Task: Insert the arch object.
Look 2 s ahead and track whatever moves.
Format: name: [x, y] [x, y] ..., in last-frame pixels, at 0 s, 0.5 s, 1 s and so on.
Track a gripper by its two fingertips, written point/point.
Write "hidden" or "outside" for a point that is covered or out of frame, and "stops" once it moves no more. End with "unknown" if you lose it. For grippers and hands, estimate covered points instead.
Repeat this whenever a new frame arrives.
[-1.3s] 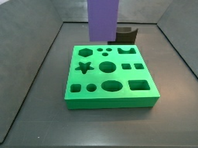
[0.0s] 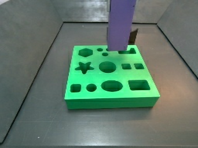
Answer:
purple arch block: [121, 20] [127, 24] [131, 29] [131, 33] [130, 39]
robot gripper: [108, 11]/[135, 10] [117, 15]/[141, 15] [122, 21]/[145, 20] [122, 25]/[144, 24] [121, 31]/[142, 31]

